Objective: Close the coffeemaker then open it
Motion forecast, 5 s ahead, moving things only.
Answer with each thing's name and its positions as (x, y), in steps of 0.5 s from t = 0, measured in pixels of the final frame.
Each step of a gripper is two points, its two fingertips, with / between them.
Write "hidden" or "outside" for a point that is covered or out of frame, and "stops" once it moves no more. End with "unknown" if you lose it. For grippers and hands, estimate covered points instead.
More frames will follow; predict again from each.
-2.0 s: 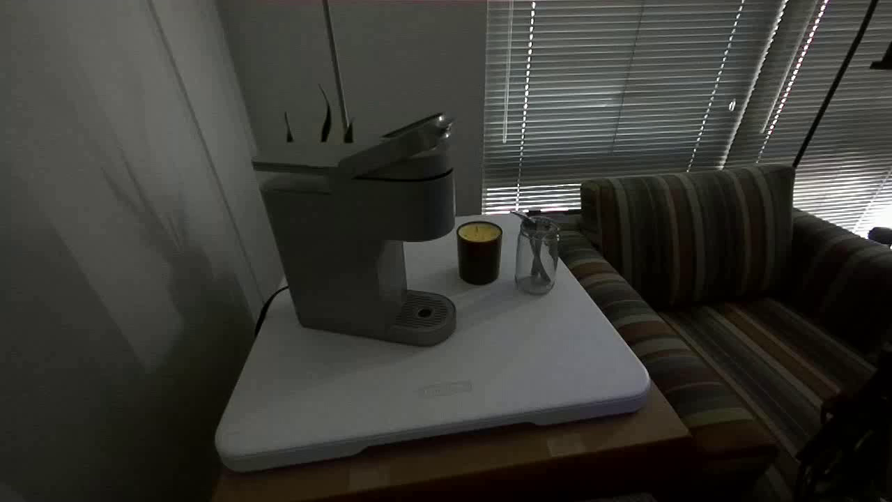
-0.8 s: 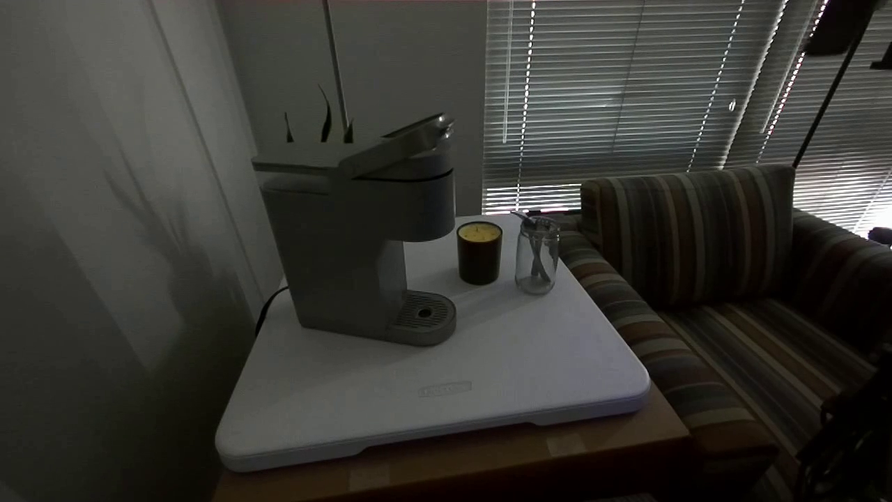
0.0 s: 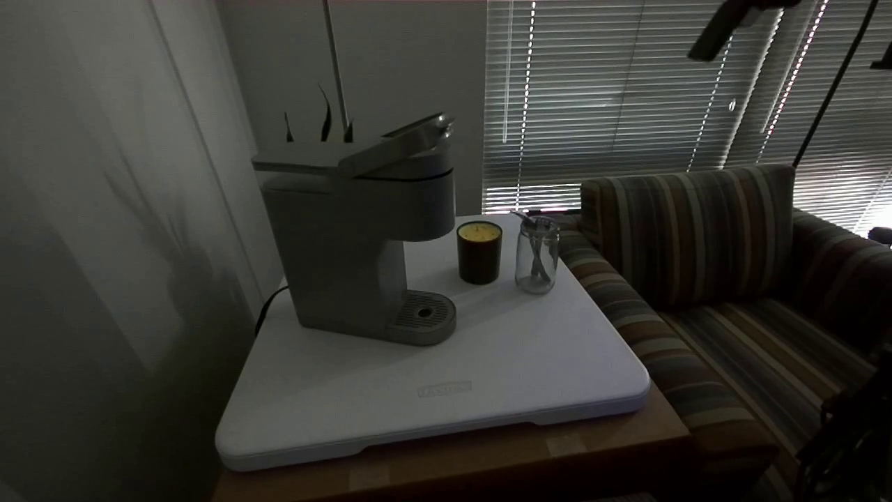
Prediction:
gripper: (695, 57)/outside (560, 72)/(477, 5) (552, 82)/(465, 23) (545, 77)/(463, 41) (490, 61)/(424, 12) (467, 75)/(408, 23) (466, 78)/(410, 27) (436, 111)/(413, 86) (430, 102)/(430, 102) (435, 110)/(435, 110) (423, 117)/(422, 116)

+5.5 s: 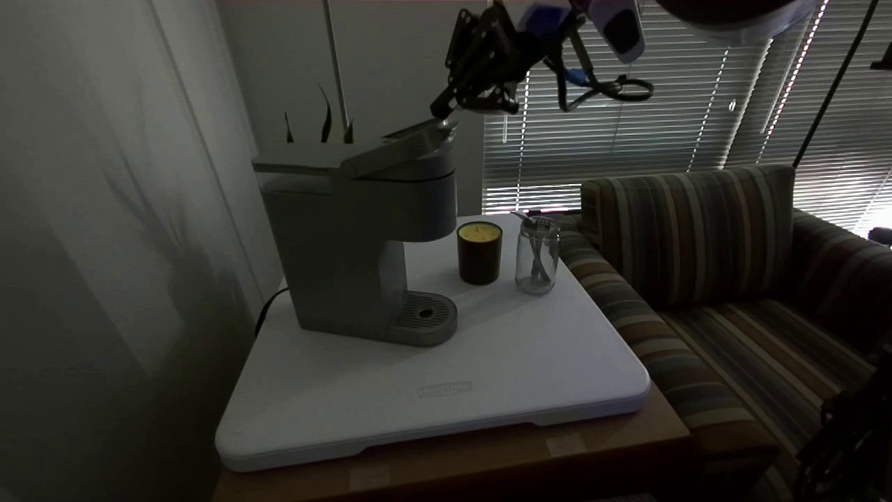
gripper: (434, 112)/(434, 111) (439, 117)/(439, 117) (455, 121)/(455, 121) (472, 134)/(472, 134) (480, 142)/(480, 142) (476, 107)/(476, 107) (448, 47)/(448, 46) (418, 64)/(418, 63) (421, 107)/(420, 106) (423, 126)/(423, 126) (431, 127)/(431, 126)

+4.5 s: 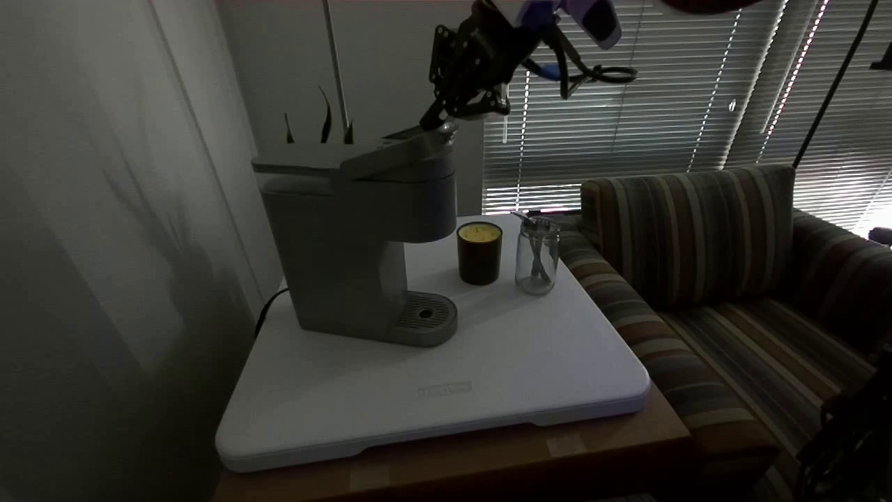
gripper: (423, 126)/(423, 126) (430, 127)/(430, 126) (437, 125)/(437, 124) (440, 132)/(440, 132) (443, 150)/(443, 149) (444, 146)/(444, 146) (453, 140)/(453, 139) (435, 136)/(435, 136) (411, 128)/(410, 127) (418, 116)/(418, 116) (417, 77)/(417, 77)

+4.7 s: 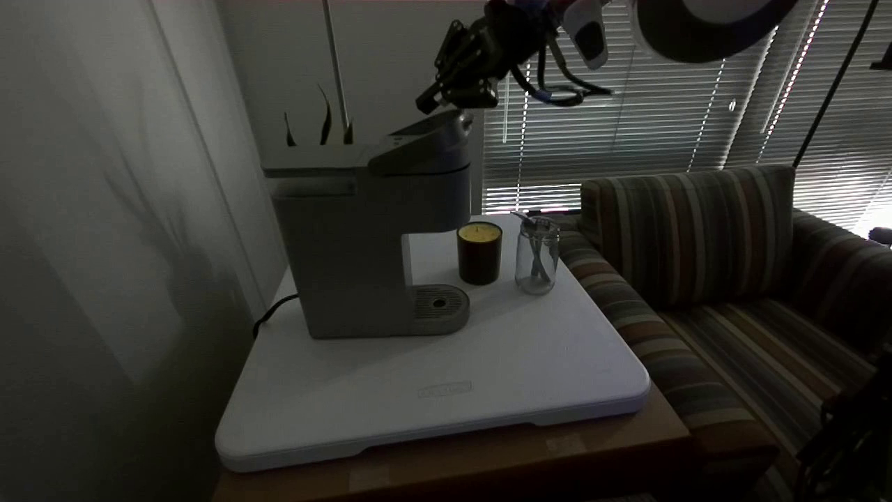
gripper: (417, 106)/(417, 106) (426, 76)/(426, 76) (445, 89)/(445, 89) (459, 105)/(459, 105) (461, 109)/(461, 109) (467, 116)/(467, 116) (489, 150)/(488, 150) (508, 179)/(507, 179) (517, 115)/(517, 115) (488, 78)/(488, 78) (459, 94)/(459, 93)

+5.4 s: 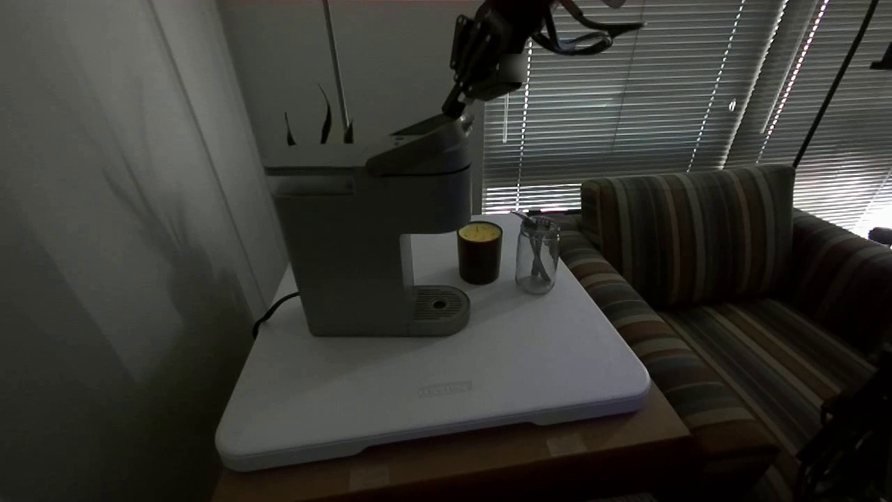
gripper: (447, 114)/(446, 114) (449, 115)/(449, 115) (456, 107)/(456, 107) (459, 99)/(459, 99) (459, 104)/(459, 103) (454, 111)/(454, 111) (456, 103)/(456, 103) (462, 93)/(462, 92) (466, 107)/(466, 106) (465, 111)/(465, 111) (476, 140)/(476, 140)

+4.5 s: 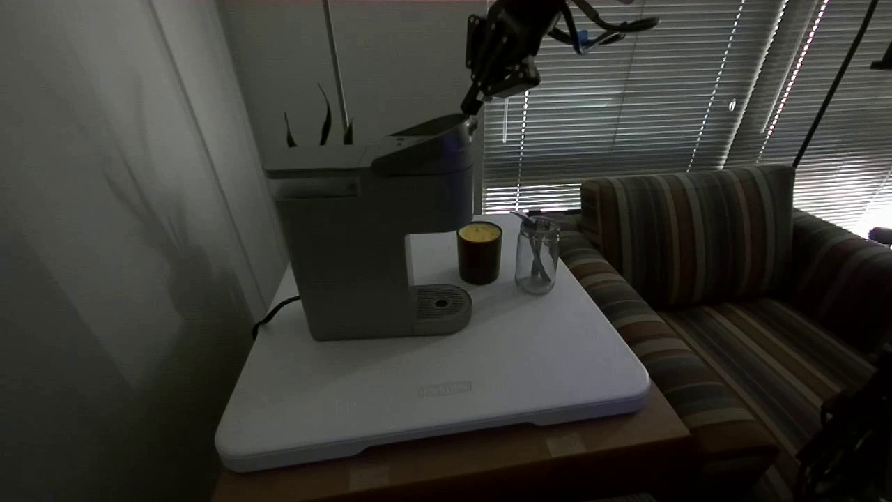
gripper: (465, 111)/(465, 111) (477, 145)/(477, 144) (472, 152)/(472, 152) (475, 149)/(474, 149) (471, 125)/(471, 125) (504, 115)/(503, 115) (528, 141)/(527, 141) (565, 189)/(564, 189) (542, 203)/(542, 203) (519, 189)/(519, 188) (487, 159)/(487, 159)

